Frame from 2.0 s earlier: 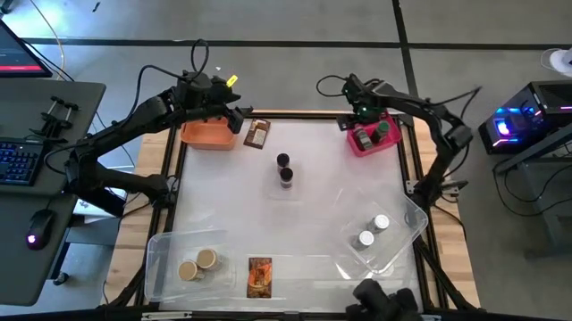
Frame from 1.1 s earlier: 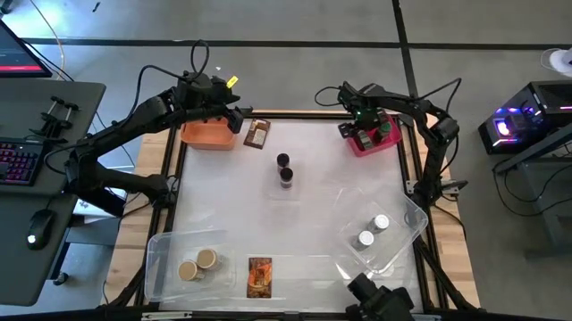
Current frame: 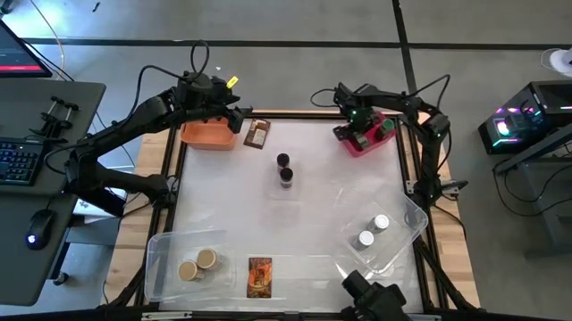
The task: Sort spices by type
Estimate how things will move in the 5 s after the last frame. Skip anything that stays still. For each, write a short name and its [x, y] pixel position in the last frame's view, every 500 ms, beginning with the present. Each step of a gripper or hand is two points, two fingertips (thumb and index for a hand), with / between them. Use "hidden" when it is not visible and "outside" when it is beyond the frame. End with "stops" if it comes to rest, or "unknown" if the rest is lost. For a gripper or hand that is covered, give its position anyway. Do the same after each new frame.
robot's left gripper: [240, 99]/[251, 110] [240, 99]/[251, 110] [240, 99]/[251, 110] [240, 100]/[251, 111] [253, 92]/[264, 103] stops
robot's right gripper: [350, 141]/[362, 135] [353, 139]/[361, 135] [353, 130]/[362, 125] [351, 119]/[360, 115] [360, 115]/[370, 114] [357, 116]/[367, 115] [356, 121]/[366, 120] [353, 125]/[365, 126] [347, 128]/[362, 128] [355, 114]/[371, 113] [357, 115]/[365, 114]

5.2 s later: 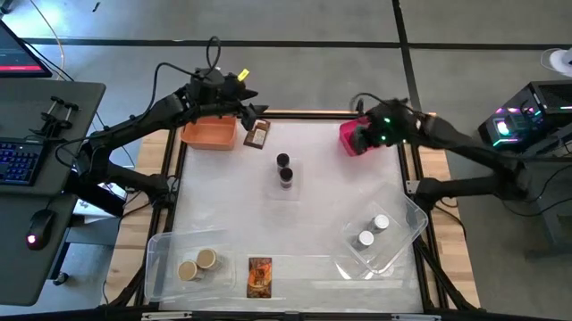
large clear plastic bin: [383, 229] [383, 229] [383, 229] [373, 246] [363, 262] [360, 268] [360, 268] [364, 274] [369, 286] stops
white-capped spice jar: [363, 240] [363, 240] [363, 240] [353, 255] [343, 271] [340, 276] [340, 276] [341, 279] [342, 287] stops
white-capped spice jar: [378, 224] [378, 224] [378, 224] [370, 239] [361, 254] [357, 260] [357, 260] [360, 266] [364, 281] [366, 284] [368, 285]
robot's left gripper: [258, 94]/[267, 107] [273, 113]/[278, 125] [276, 118]/[279, 130] [279, 125]/[281, 138] [279, 126]/[281, 139] [279, 125]/[281, 139] [278, 137]/[279, 149] [280, 145]/[279, 158] [279, 142]/[278, 157] [269, 114]/[269, 130] [269, 120]/[269, 135]
robot's right gripper: [352, 135]/[352, 134] [369, 181]/[369, 181] [384, 169]/[384, 169] [391, 191]/[391, 191] [394, 222]/[394, 222] [371, 197]/[371, 197] [345, 210]/[345, 210] [361, 225]/[361, 225] [381, 245]/[381, 245] [326, 225]/[326, 225] [303, 266]/[303, 266]

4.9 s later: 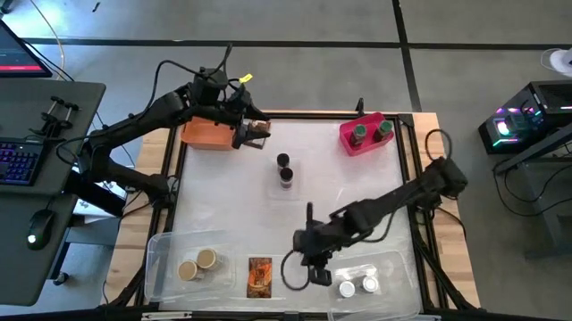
large clear plastic bin: [372, 288] [377, 288] [381, 289] stops
white-capped spice jar: [343, 289] [349, 289] [354, 289] stops
white-capped spice jar: [366, 284] [372, 285] [377, 286] stops
robot's left gripper: [269, 120]/[270, 135] [269, 121]/[269, 135] [269, 119]/[268, 133] [241, 169]/[233, 184] [256, 186]/[254, 198] [254, 225]/[243, 243] [275, 247]/[267, 262] [273, 246]/[268, 263] [268, 247]/[263, 264] [267, 249]/[260, 266] [264, 252]/[258, 268]
robot's right gripper: [302, 264]/[302, 264] [314, 270]/[314, 270] [326, 259]/[326, 259] [318, 201]/[318, 201] [339, 176]/[339, 176] [347, 167]/[347, 167] [348, 171]/[348, 171] [352, 173]/[352, 173] stops

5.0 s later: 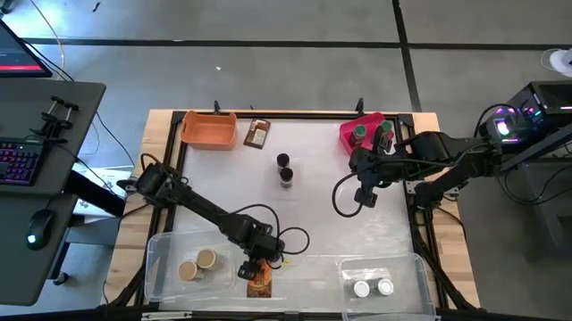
orange spice packet: [259, 277] [256, 267] [268, 206] [221, 124] [219, 119] [215, 122] [215, 128] [215, 133] stops
robot's left gripper: [264, 252]/[258, 268] [259, 253]/[259, 254] [264, 197]/[264, 197] [202, 116]/[202, 116] [204, 117]/[204, 117] [200, 118]/[200, 118] [201, 122]/[203, 122] [197, 123]/[204, 124] [227, 109]/[235, 110] [257, 117]/[264, 122] [257, 118]/[263, 123]
robot's right gripper: [353, 171]/[353, 171] [353, 170]/[353, 170] [354, 157]/[354, 157] [356, 146]/[356, 146] [355, 136]/[355, 136] [357, 129]/[357, 129] [357, 130]/[357, 130] [358, 135]/[358, 135] [358, 135]/[358, 135] [351, 131]/[351, 131] [350, 130]/[350, 130]

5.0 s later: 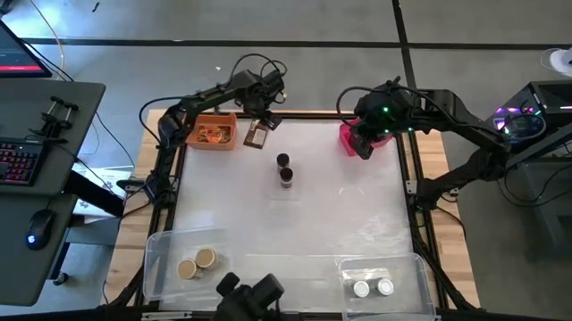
human hand: outside outside outside outside [232, 318]/[225, 307] [239, 317]/[234, 301] [242, 314]/[244, 294] [232, 313]/[232, 296] [232, 313]/[232, 297] [232, 314]/[232, 299] [228, 314]/[230, 302]
robot's left gripper: [257, 118]/[263, 123] [273, 134]/[279, 140] [267, 132]/[272, 139] [256, 125]/[262, 130] [260, 120]/[264, 127] [265, 117]/[269, 124] [275, 119]/[277, 126] [263, 125]/[266, 131] [261, 124]/[264, 130] [260, 131]/[262, 136] [269, 124]/[269, 124]
robot's right gripper: [350, 130]/[350, 130] [350, 130]/[350, 130] [350, 130]/[350, 130] [346, 125]/[346, 125] [339, 132]/[339, 132] stops

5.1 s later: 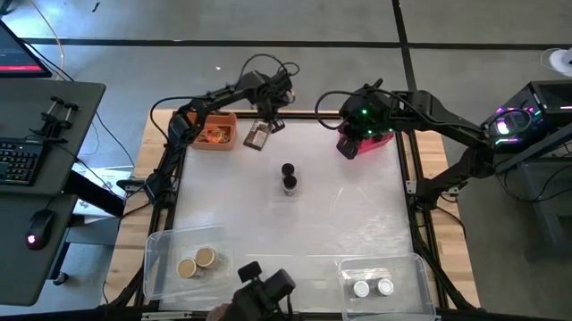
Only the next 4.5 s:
brown spice packet with white label: [257, 135] [257, 135] [257, 135] [257, 135] [257, 135] [257, 135] [257, 135] [253, 134] [234, 132] [218, 130]
human hand: [227, 314]/[229, 303] [223, 317]/[221, 309] [231, 315]/[235, 297] [239, 317]/[238, 301] outside outside outside outside outside outside
robot's left gripper: [270, 120]/[270, 120] [264, 118]/[265, 119] [263, 114]/[269, 122] [265, 128]/[272, 136] [257, 130]/[264, 137] [257, 129]/[265, 136] [257, 137]/[260, 140] [266, 132]/[266, 132] [247, 112]/[247, 112] [209, 127]/[209, 127]
robot's right gripper: [340, 132]/[340, 132] [340, 129]/[340, 129] [338, 126]/[338, 126] [339, 124]/[339, 124] [339, 117]/[339, 117] stops

